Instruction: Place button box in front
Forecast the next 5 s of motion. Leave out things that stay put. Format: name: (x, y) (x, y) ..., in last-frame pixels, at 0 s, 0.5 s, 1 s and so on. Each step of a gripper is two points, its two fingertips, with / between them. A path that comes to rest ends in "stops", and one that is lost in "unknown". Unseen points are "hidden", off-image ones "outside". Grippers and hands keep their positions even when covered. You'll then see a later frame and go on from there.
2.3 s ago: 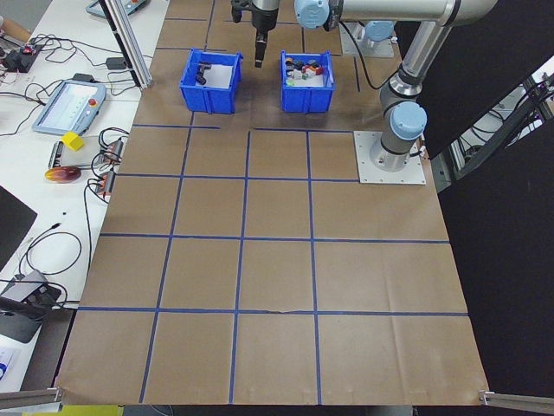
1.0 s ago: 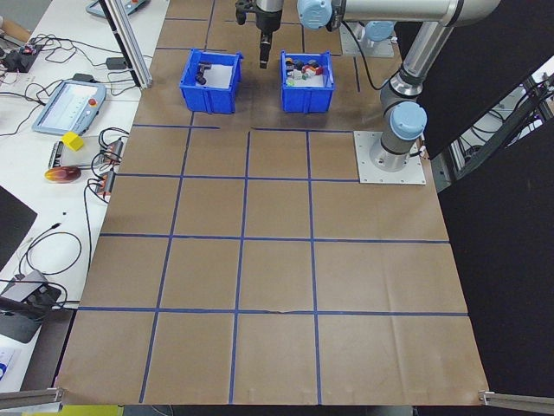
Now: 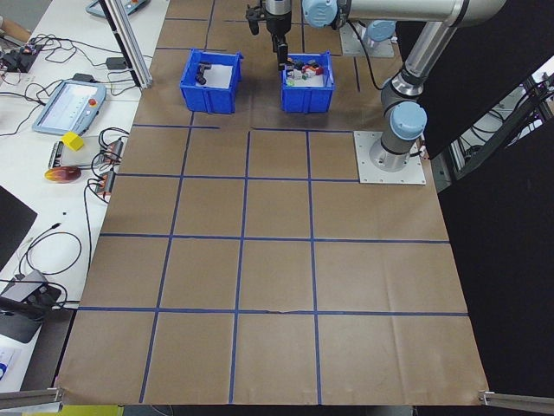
blue bin with colored buttons: (306, 82) (306, 82) (306, 82) (306, 82) (306, 82) (306, 82) (305, 82) (302, 82) (298, 82) (279, 73) (261, 64)
blue bin with dark parts: (211, 81) (211, 81) (211, 81) (211, 81) (210, 81) (209, 81) (208, 68) (206, 45) (205, 22) (218, 14) (232, 7)
left gripper: outside outside (221, 52)/(244, 54) (223, 56)/(243, 57) (226, 63)/(241, 64) (229, 69)/(238, 70) (230, 60)/(236, 61) (227, 36)/(232, 36) (224, 13)/(229, 13) outside outside
right gripper: (282, 70)/(277, 57) (294, 67)/(300, 62) (305, 63)/(323, 66) (312, 63)/(334, 70) (316, 67)/(333, 72) (319, 70)/(332, 74) (319, 73)/(330, 75) (318, 75)/(326, 77) (315, 76)/(321, 77) (298, 66)/(304, 67) (280, 55)/(286, 56)

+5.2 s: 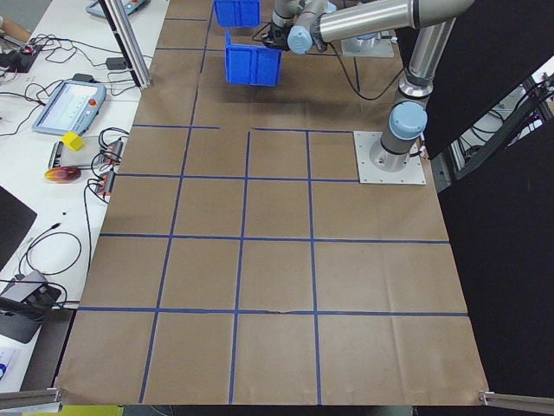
blue bin with colored buttons: (253, 60) (235, 62) (218, 64) (217, 67) (215, 70) stops
blue bin with dark parts: (237, 3) (237, 3) (237, 3) (237, 4) (238, 5) (238, 5) (238, 5) (242, 7) (252, 11) (262, 15) (271, 19)
right gripper: (273, 51)/(279, 52) (254, 57)/(260, 58) (237, 63)/(243, 64) (236, 66)/(242, 67) (235, 69)/(241, 70) (234, 72)/(240, 73) (231, 69)/(243, 71) (242, 65)/(251, 64) (272, 58)/(266, 48) (301, 51)/(281, 32) (307, 59)/(296, 44)

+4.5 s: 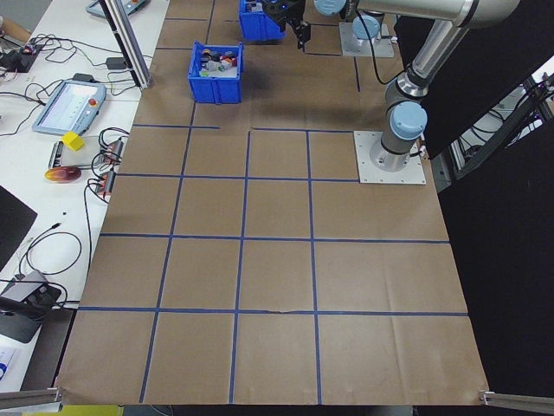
blue bin with dark parts: (262, 15) (271, 19) (280, 24) (284, 37) (288, 50) (292, 62) (293, 67) stops
left gripper: (280, 6)/(286, 6) (290, 11)/(295, 11) (299, 16)/(304, 16) (303, 30)/(308, 30) (308, 43)/(313, 44) (311, 56)/(317, 57) (309, 58)/(320, 59) (306, 56)/(321, 57) (296, 31)/(316, 33) (292, 19)/(313, 21) outside
right gripper: (303, 50)/(282, 31) (307, 60)/(297, 44) (310, 69)/(310, 57) (307, 71)/(307, 59) (303, 74)/(304, 62) (300, 76)/(300, 64) (300, 77)/(301, 65) (300, 77)/(301, 65) (300, 78)/(301, 66) (298, 78)/(299, 66) (293, 77)/(294, 65)

